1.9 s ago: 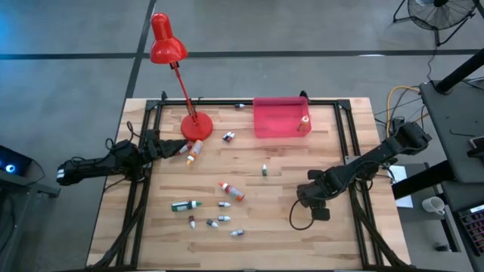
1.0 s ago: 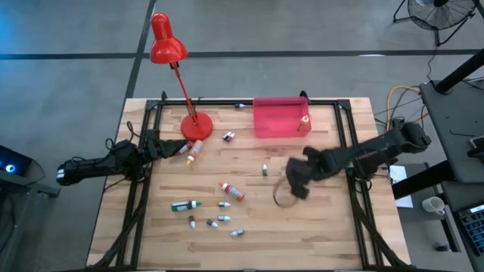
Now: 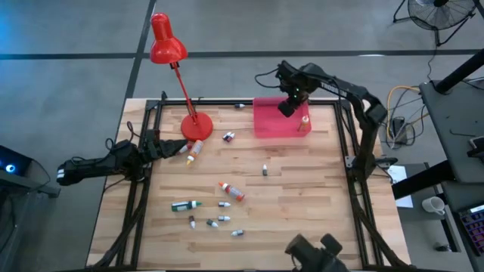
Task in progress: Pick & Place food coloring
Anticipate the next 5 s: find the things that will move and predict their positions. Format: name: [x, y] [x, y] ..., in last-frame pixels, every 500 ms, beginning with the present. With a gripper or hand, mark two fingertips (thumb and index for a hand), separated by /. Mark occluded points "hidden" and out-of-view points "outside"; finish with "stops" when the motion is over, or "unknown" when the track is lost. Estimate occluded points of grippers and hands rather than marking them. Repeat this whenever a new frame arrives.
robot's right gripper: [294, 106]/[295, 104] [291, 111]/[292, 109] [287, 111]/[289, 109] [287, 110]/[290, 106] [282, 103]/[285, 97] [265, 134]/[263, 126] [266, 164]/[262, 157] [260, 160]/[263, 155] [255, 153]/[260, 149] [254, 159]/[260, 157] [261, 174]/[267, 174]

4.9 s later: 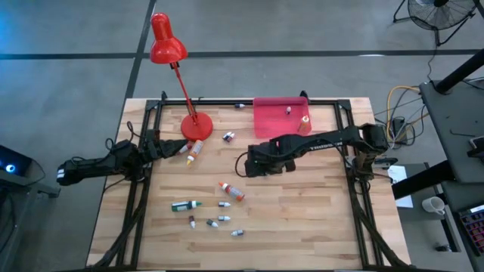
small green food coloring bottle: [265, 170] [265, 170] [265, 170] [265, 170] [265, 170] [266, 170] [266, 171] hidden hidden hidden [271, 183]
robot's right gripper: [261, 174]/[267, 173] [259, 170]/[268, 171] [262, 165]/[272, 165] [258, 166]/[268, 167] [261, 167]/[268, 167] [265, 167]/[268, 167] [262, 156]/[264, 156] [268, 155]/[270, 155] [272, 173]/[274, 174] [268, 176]/[274, 176] [270, 177]/[278, 177]

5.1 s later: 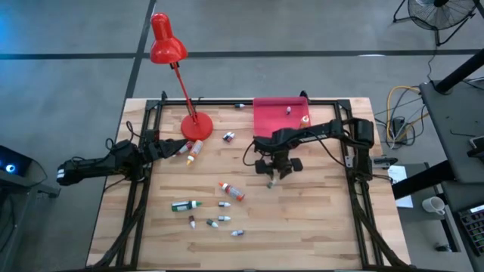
small green food coloring bottle: [271, 183] [273, 184] [273, 183] [273, 183] [273, 183] [273, 183] [273, 183] [273, 183] [272, 184] hidden [311, 182]
robot's right gripper: [271, 179]/[279, 179] [268, 177]/[274, 177] [278, 166]/[282, 163] [285, 188]/[285, 182] [279, 187]/[280, 182] [279, 188]/[279, 183] [276, 188]/[277, 179] [275, 188]/[276, 180] [275, 186]/[275, 182] [285, 179]/[286, 177] [312, 190]/[314, 189]

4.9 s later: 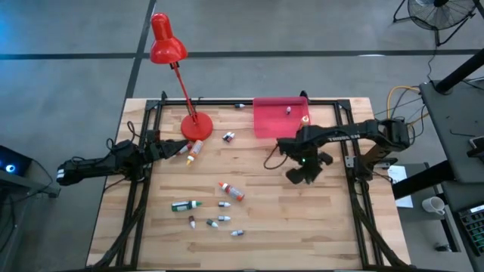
small green food coloring bottle: [309, 179] [316, 194] [319, 199] [318, 198] [317, 198] [315, 199] hidden hidden hidden hidden hidden
robot's right gripper: [309, 184]/[311, 183] [324, 205]/[326, 204] [320, 210]/[323, 209] [316, 208]/[321, 207] [314, 207]/[321, 204] [309, 200]/[318, 198] [313, 203]/[322, 203] [312, 204]/[320, 203] [314, 204]/[321, 203] [316, 204]/[319, 203] [304, 179]/[306, 179]

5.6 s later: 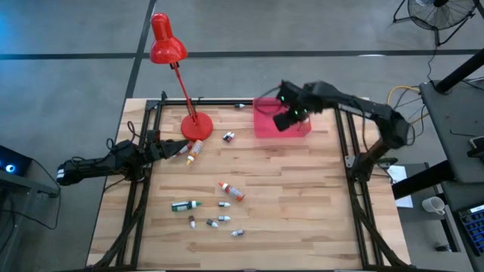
robot's right gripper: [290, 120]/[292, 119] [285, 119]/[287, 118] [284, 115]/[285, 114] [292, 115]/[293, 114] [293, 114]/[295, 111] [293, 115]/[296, 110] [281, 107]/[285, 103] [245, 105]/[247, 98] [236, 102]/[238, 96] [232, 95]/[235, 88] [231, 98]/[235, 92]

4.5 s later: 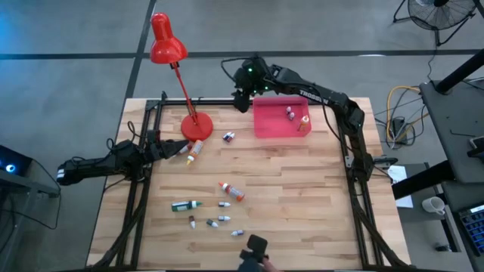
human hand: [256, 266]/[265, 258] [255, 269]/[264, 263] [256, 270]/[266, 264] [253, 259]/[263, 251] [252, 243]/[261, 234] [252, 247]/[263, 236] [252, 248]/[263, 238] [253, 249]/[262, 240] [276, 268]/[285, 261] outside outside
robot's left gripper: [189, 142]/[187, 143] [189, 142]/[187, 143] [190, 142]/[187, 141] [185, 132]/[183, 130] [182, 129]/[181, 127] [183, 130]/[182, 128] [184, 131]/[182, 129] [181, 128]/[179, 125] [188, 121]/[190, 121] [207, 111]/[214, 114] [231, 104]/[231, 104]
robot's right gripper: [232, 95]/[235, 88] [231, 98]/[235, 92] [231, 98]/[235, 92] [230, 89]/[234, 82] [234, 97]/[237, 91] [237, 106]/[239, 101] [237, 108]/[238, 104] [230, 91]/[231, 86] [251, 93]/[253, 89] [271, 105]/[272, 102] [282, 104]/[284, 101]

